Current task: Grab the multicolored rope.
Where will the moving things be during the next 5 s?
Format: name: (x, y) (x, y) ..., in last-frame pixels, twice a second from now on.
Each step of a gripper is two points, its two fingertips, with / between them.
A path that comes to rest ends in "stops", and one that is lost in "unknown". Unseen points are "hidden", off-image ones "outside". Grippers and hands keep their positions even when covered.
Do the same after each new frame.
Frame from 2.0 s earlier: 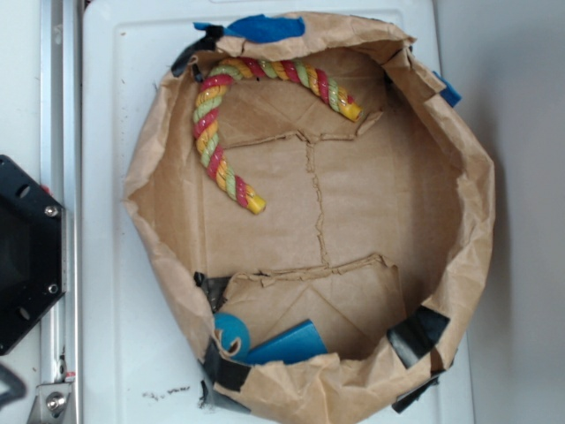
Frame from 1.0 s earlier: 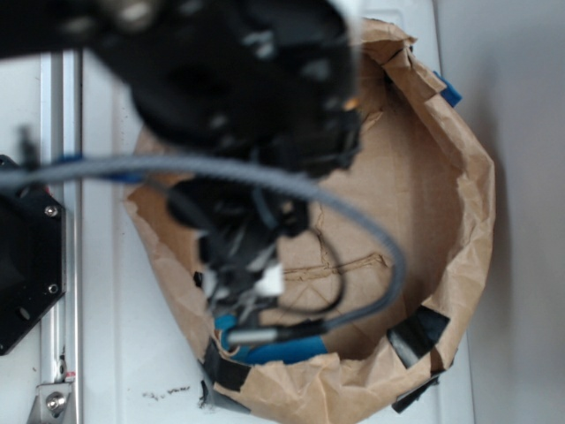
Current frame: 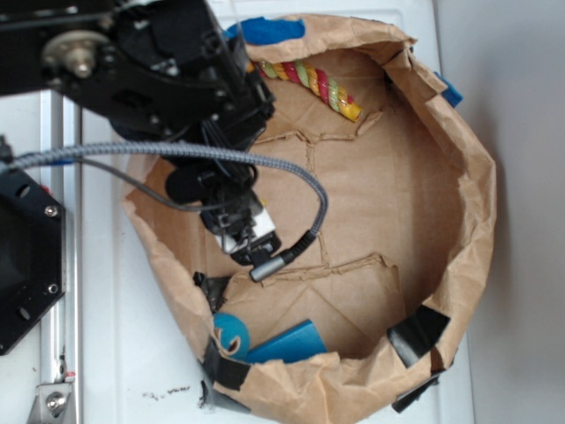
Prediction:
robot's right gripper: (217, 158)/(258, 243) (220, 152)/(265, 234) (261, 142)/(313, 217) (299, 160)/(348, 235) (325, 160)/(378, 235) (235, 159)/(284, 227) (211, 144)/(264, 211) (217, 120)/(280, 179) (229, 112)/(292, 168) (213, 106)/(273, 161) (180, 99)/(250, 145)

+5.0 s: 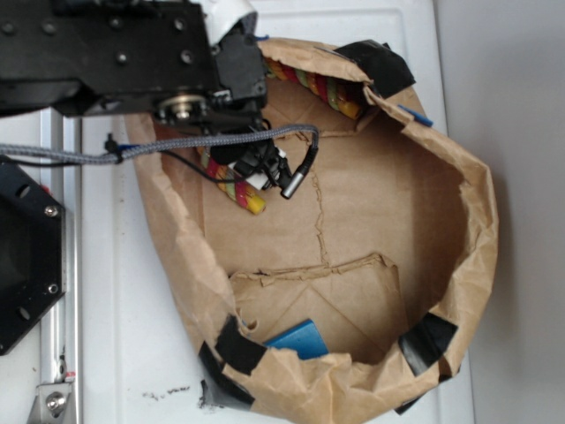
robot's right gripper: (180, 99)/(250, 145) (177, 101)/(247, 147) (175, 97)/(247, 140) (206, 77)/(281, 111) (218, 72)/(289, 109) (202, 76)/(269, 117) (188, 75)/(260, 109) (193, 84)/(260, 120) (201, 93)/(260, 136) (202, 92)/(250, 124) (206, 99)/(229, 112)

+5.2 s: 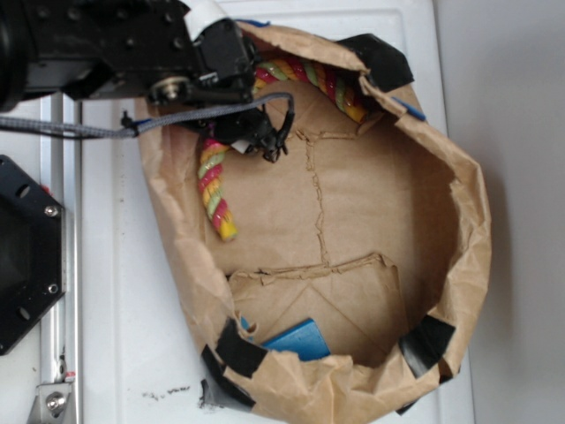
robot's right gripper: (207, 100)/(228, 113) (211, 83)/(259, 111) (218, 70)/(283, 106) (206, 65)/(271, 100) (212, 79)/(271, 119) (209, 85)/(248, 111) (211, 91)/(230, 103) (212, 93)/(229, 103) (281, 91)/(301, 101) (293, 85)/(322, 100) (263, 69)/(323, 102)

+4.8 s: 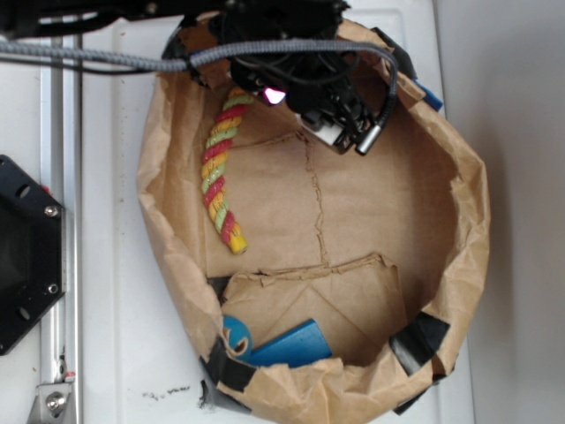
multicolored twisted rope: (257, 132) (257, 132) (257, 132) (257, 131) (257, 131) (258, 131) (258, 132) (258, 132) (255, 132) (266, 138) (336, 146)
robot's right gripper: (282, 72)/(329, 98) (244, 67)/(313, 108) (215, 64)/(280, 106) (190, 67)/(259, 107) (185, 65)/(254, 104) (204, 92)/(264, 133) (214, 102)/(270, 144) (209, 105)/(256, 143) (212, 111)/(240, 132) (212, 111)/(239, 131) (262, 107)/(295, 129)

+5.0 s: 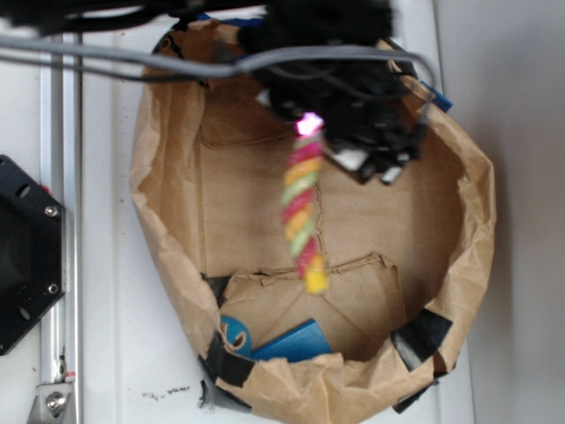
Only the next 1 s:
multicolored twisted rope: (336, 146) (383, 167) (350, 180)
robot's right gripper: (262, 107)/(295, 129) (354, 119)/(393, 150) (328, 134)/(365, 172)

